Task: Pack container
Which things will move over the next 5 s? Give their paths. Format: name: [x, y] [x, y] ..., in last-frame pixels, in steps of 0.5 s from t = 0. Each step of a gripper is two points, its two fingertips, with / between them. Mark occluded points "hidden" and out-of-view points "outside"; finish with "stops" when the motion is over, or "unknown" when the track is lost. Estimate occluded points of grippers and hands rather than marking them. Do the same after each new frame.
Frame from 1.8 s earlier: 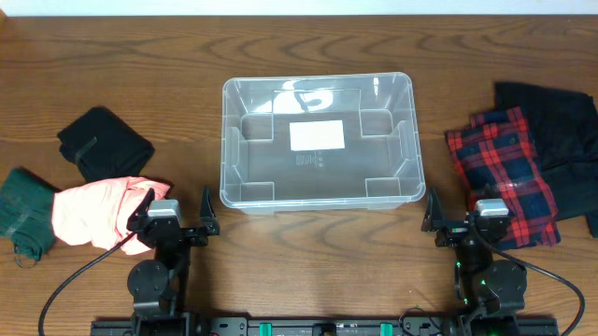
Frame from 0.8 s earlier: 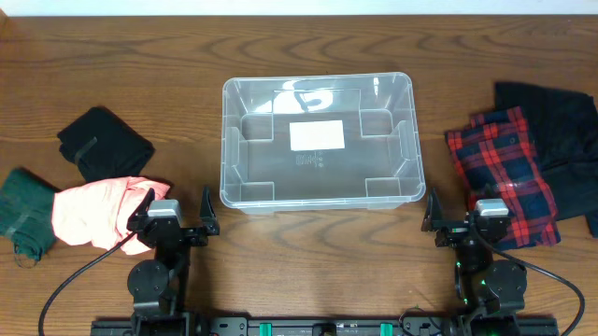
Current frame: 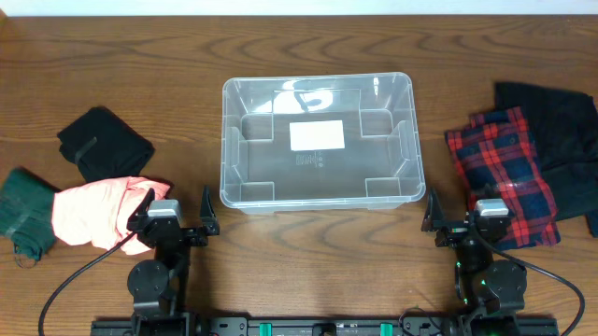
red plaid cloth: [503, 177] [503, 177] [503, 177] [503, 177] [503, 177] [504, 177] [451, 125] [363, 73] [300, 141] [305, 143] [306, 144]
robot's right gripper: [433, 187]/[484, 186] [433, 189]/[483, 188] [453, 175]/[508, 179] [461, 181]/[512, 186] [460, 199]/[506, 200] [493, 197]/[495, 197] [481, 137]/[485, 137] [365, 95]/[368, 93] [316, 162]/[324, 151] [349, 102]/[396, 74] [476, 133]/[527, 130]

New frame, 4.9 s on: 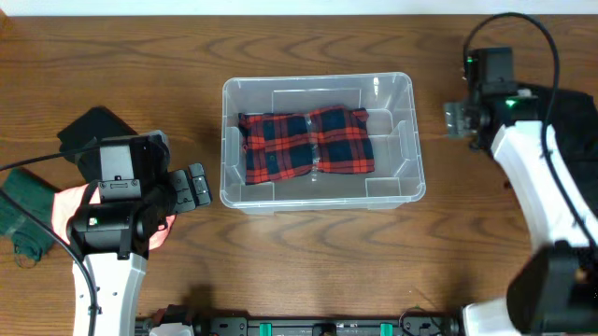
large black garment: [551, 150] [551, 149] [551, 147] [450, 139] [349, 130] [322, 147] [323, 148] [326, 150] [327, 146] stops
robot's right gripper: [464, 118]/[516, 112] [491, 164]/[537, 163] [525, 161]/[531, 161] [497, 115]/[499, 115] [359, 127]/[361, 125] [330, 177]/[355, 139] [330, 126]/[361, 94] [318, 174]/[321, 170] [316, 180]/[326, 170] [427, 86]/[484, 78] [536, 161]/[587, 173]

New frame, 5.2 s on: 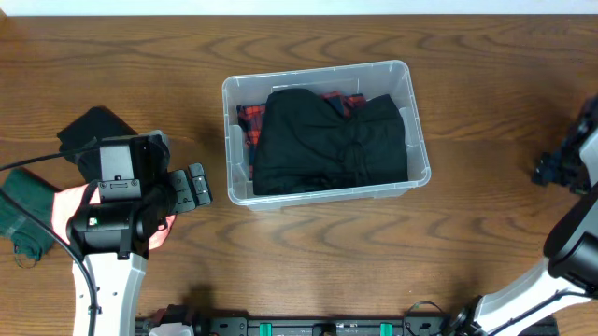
navy blue cloth: [589, 187] [587, 184] [591, 183] [555, 121] [369, 112] [343, 162] [353, 168] [354, 155] [357, 157] stops
robot's right gripper: [549, 185]/[596, 200] [580, 197]/outside outside [571, 126]/[572, 126] [399, 103]/[399, 103] [376, 147]/[376, 147] [388, 158]/[389, 157] [392, 131]/[392, 131] [404, 107]/[404, 107] [394, 145]/[409, 137] [379, 135]/[386, 131]

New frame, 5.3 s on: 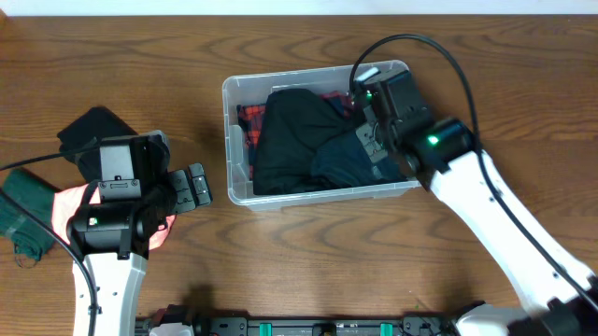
pink cloth: [112, 213] [112, 213] [112, 213] [116, 213] [124, 213] [164, 192] [224, 156] [283, 121] [320, 120] [351, 127] [376, 133]
robot's left gripper: [152, 191]/[202, 180] [152, 191]/[202, 180] [151, 188]/[200, 177] [74, 241]/[105, 197] [94, 243]/[113, 203] [117, 220]/[119, 215] [116, 173]/[118, 170] [249, 115]/[253, 116] [365, 125]/[368, 127] [349, 131]/[383, 147] [168, 97]/[220, 92]
robot's right gripper: [378, 122]/[378, 122] [377, 164]/[377, 164] [367, 137]/[385, 127] [407, 118]/[443, 108] [406, 118]/[443, 108] [407, 119]/[442, 110] [456, 106]/[490, 110] [474, 112]/[508, 120] [473, 114]/[508, 122] stops

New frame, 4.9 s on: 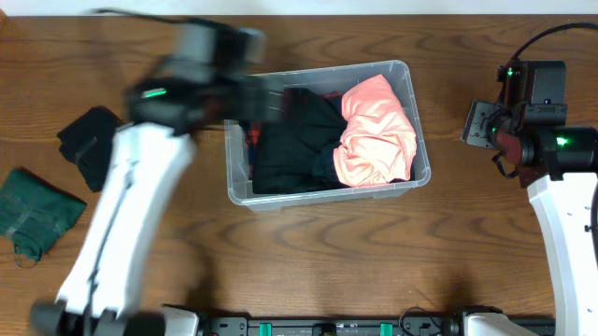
small black folded cloth: [105, 147] [105, 147] [106, 147] [115, 141] [172, 112] [264, 103] [301, 135] stops
robot's left gripper: [227, 92]/[276, 97] [39, 143]/[80, 113] [74, 177]/[102, 147] [105, 153]/[106, 152] [121, 101]/[123, 100] [272, 113]/[274, 114] [295, 138]/[305, 141] [242, 63]/[290, 76] [346, 108]/[370, 123] [344, 123]/[370, 143] [165, 53]/[225, 61]

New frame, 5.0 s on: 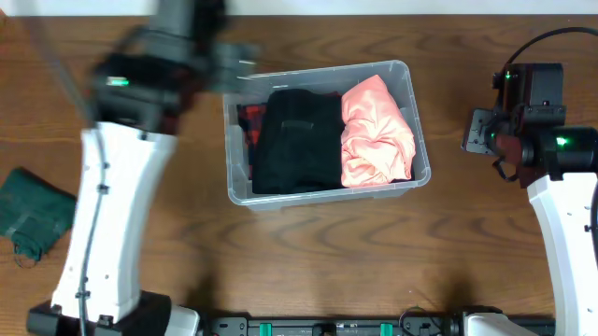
dark green folded cloth: [36, 213] [36, 213] [36, 213] [36, 213] [46, 202] [61, 189] [96, 130] [201, 91] [261, 95] [261, 109] [261, 122]
robot's left gripper: [165, 53]/[225, 61] outside/[18, 143] outside/[3, 196] [24, 237]/[42, 199] [29, 234]/[43, 205] [51, 207]/[52, 205] [73, 142]/[73, 141] [189, 83]/[190, 83] [256, 112]/[257, 112] [236, 136]/[265, 133] [181, 73]/[235, 77]

